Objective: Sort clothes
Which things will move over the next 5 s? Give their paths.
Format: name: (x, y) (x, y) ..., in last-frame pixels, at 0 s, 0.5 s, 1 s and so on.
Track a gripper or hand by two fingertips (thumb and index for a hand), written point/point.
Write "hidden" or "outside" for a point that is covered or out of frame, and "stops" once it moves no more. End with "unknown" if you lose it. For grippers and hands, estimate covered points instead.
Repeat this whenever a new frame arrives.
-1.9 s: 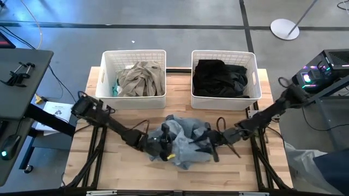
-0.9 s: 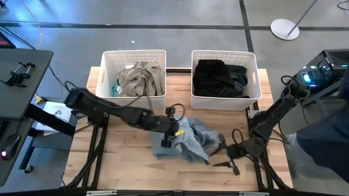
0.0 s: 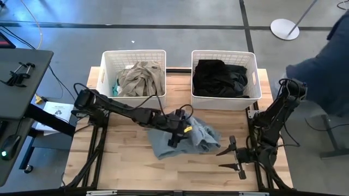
light blue jeans: (184, 138) (186, 139) (187, 140) (182, 139) (177, 132) (173, 112) (165, 111) (167, 138) (163, 139) (165, 137) (169, 135)
robot's left gripper: (191, 125)/(189, 137) (193, 125)/(191, 135) (193, 132)/(191, 138) (188, 133)/(188, 134) (181, 124)/(181, 125) (156, 94)/(156, 95) (148, 78)/(148, 78) (168, 134)/(168, 136) (178, 125)/(176, 137) (177, 131)/(175, 142) (181, 137)/(179, 143)

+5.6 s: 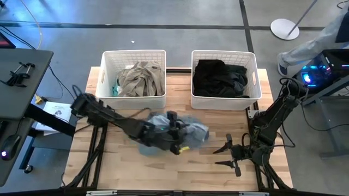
robot's left gripper: (190, 126)/(190, 129) (173, 114)/(173, 117) (177, 127)/(176, 135) (178, 130)/(175, 141) (177, 132)/(175, 140) (178, 135)/(177, 138) (184, 110)/(184, 114) (171, 111)/(171, 115) (177, 132)/(174, 141) (179, 119)/(176, 132) (172, 124)/(170, 135)

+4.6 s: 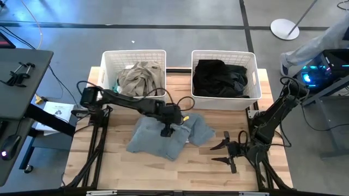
light blue jeans: (170, 135) (171, 135) (172, 135) (181, 126) (187, 83) (168, 81) (150, 79) (132, 77) (131, 77) (129, 79) (128, 79)
robot's left gripper: (177, 118)/(174, 131) (172, 124)/(170, 135) (171, 130)/(171, 131) (181, 120)/(180, 123) (164, 81)/(165, 84) (130, 54)/(131, 57) (124, 77)/(125, 79) (129, 81)/(129, 83) (130, 60)/(137, 70) (153, 65)/(156, 70) (153, 68)/(154, 69)
robot's right gripper: (212, 159)/(210, 150) (212, 161)/(210, 152) (212, 163)/(210, 154) (215, 166)/(212, 157) (215, 165)/(212, 156) (214, 164)/(212, 156) (214, 164)/(212, 156) (214, 163)/(212, 155) (214, 163)/(212, 154) stops

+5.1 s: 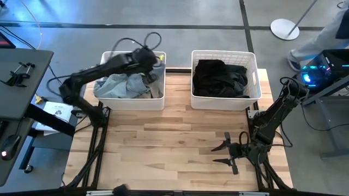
light blue jeans: (128, 79) (132, 77) (136, 76) stops
white basket of light clothes: (131, 81) (132, 81) (135, 80) (136, 81) stops
human hand: outside outside outside outside (306, 22)/(308, 24) (304, 52)/(308, 55) (303, 82)/(307, 86) (302, 100)/(307, 105) outside outside outside
robot's left gripper: (151, 65)/(151, 66) (120, 73)/(120, 73) (136, 83)/(136, 83) (137, 69)/(138, 69) (139, 82)/(139, 82) (141, 81)/(141, 81) (130, 84)/(130, 84) (130, 88)/(130, 88) (134, 93)/(134, 93) (128, 94)/(128, 94) (135, 110)/(135, 110)
robot's right gripper: (213, 160)/(211, 152) (212, 159)/(211, 151) (212, 158)/(211, 150) (219, 149)/(218, 141) (232, 131)/(232, 130) (242, 114)/(242, 114) (229, 118)/(229, 118) (221, 114)/(221, 114) (219, 115)/(219, 115) stops

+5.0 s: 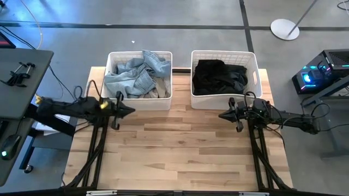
robot's left gripper: (135, 110)/(135, 110) (136, 110)/(136, 110) (141, 120)/(141, 120) (135, 121)/(135, 121) (133, 122)/(133, 122) (137, 117)/(137, 117) stops

